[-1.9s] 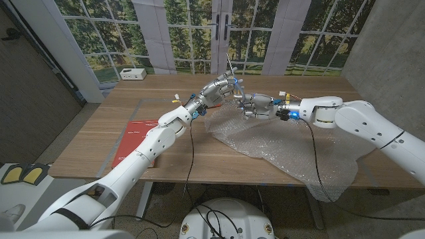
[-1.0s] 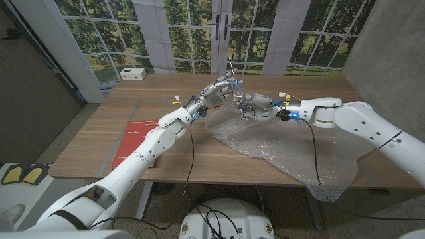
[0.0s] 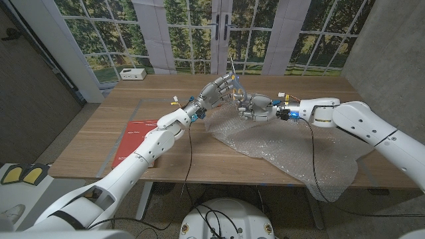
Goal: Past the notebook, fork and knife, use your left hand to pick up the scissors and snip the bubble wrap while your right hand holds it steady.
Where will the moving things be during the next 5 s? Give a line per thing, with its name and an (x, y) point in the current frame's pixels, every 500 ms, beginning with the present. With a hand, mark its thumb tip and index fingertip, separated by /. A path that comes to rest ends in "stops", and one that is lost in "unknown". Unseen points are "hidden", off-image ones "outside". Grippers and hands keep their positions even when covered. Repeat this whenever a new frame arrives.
grey and orange scissors: (238, 83) (242, 81) (248, 77) (254, 75) (254, 76) (256, 78) (258, 78) (259, 77) stops
left robot hand: (239, 88)/(235, 76) (233, 87)/(230, 73) (229, 86)/(226, 71) (226, 82)/(222, 67) (224, 80)/(221, 66) (226, 80)/(222, 66) (226, 81)/(223, 67) (224, 82)/(222, 68) (222, 84)/(220, 70) (220, 86)/(219, 72) (218, 87)/(217, 74)
right robot hand: (236, 96)/(240, 106) (241, 92)/(243, 103) (246, 88)/(249, 100) (252, 84)/(254, 98) (253, 86)/(255, 100) (256, 84)/(258, 102) (263, 75)/(258, 101) stops

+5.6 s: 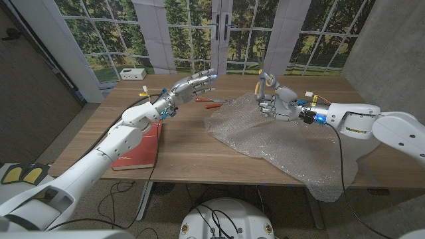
left robot hand: (215, 89)/(216, 76) (212, 91)/(213, 80) (208, 93)/(211, 84) (204, 98)/(208, 90) (203, 103)/(208, 94) (204, 108)/(210, 99) (204, 111)/(210, 101) (203, 114)/(208, 104) (201, 117)/(207, 107) (200, 121)/(207, 112) (203, 126)/(210, 114)

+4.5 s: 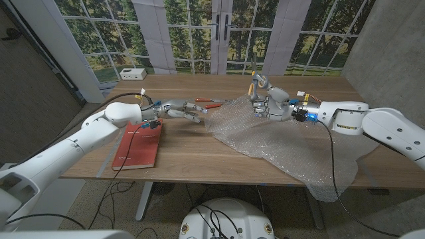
left robot hand: (200, 121)/(207, 112) (203, 126)/(210, 114) (206, 129)/(214, 115) (210, 132)/(217, 115) (214, 134)/(220, 115) (216, 135)/(222, 118) (219, 135)/(222, 120) (220, 135)/(225, 121) (220, 132)/(225, 122) (219, 129)/(224, 123) (219, 123)/(223, 120)

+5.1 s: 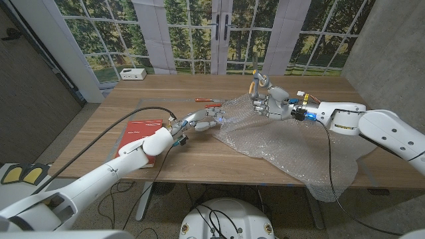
grey and orange scissors: (256, 78) (256, 78) (256, 78) (257, 79) (258, 79) (259, 79) (258, 80) (257, 81) (254, 85) (251, 89) (251, 91)
clear bubble wrap sheet: (295, 137) (296, 137) (297, 137) (301, 137) (305, 138) (308, 138) (310, 138) stops
left robot hand: (218, 122)/(222, 119) (221, 118)/(225, 114) (226, 114)/(230, 110) (232, 111)/(236, 108) (238, 109)/(241, 105) (242, 107)/(246, 103) (244, 104)/(248, 100) (245, 101)/(249, 97) (247, 98)/(251, 94) (249, 95)/(254, 91) (251, 94)/(257, 90)
right robot hand: (259, 76)/(254, 102) (258, 76)/(254, 102) (259, 77)/(254, 103) (261, 78)/(255, 103) (262, 78)/(256, 104) (263, 78)/(256, 104) (262, 80)/(256, 106) (261, 81)/(255, 107) (258, 84)/(252, 109) (256, 87)/(250, 112) (256, 89)/(250, 115)

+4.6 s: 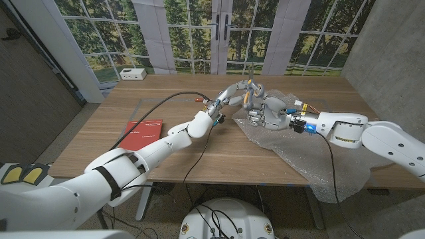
grey and orange scissors: (251, 90) (251, 92) (252, 94) (251, 96) (252, 98) (253, 100) (254, 102) stops
left robot hand: (250, 95)/(255, 90) (252, 94)/(258, 90) (253, 93)/(259, 88) (252, 91)/(258, 86) (252, 91)/(259, 84) stops
right robot hand: (256, 88)/(250, 113) (256, 90)/(250, 116) (257, 92)/(250, 118) (256, 95)/(249, 120) (257, 97)/(250, 122) (259, 99)/(250, 124) (260, 101)/(251, 125) stops

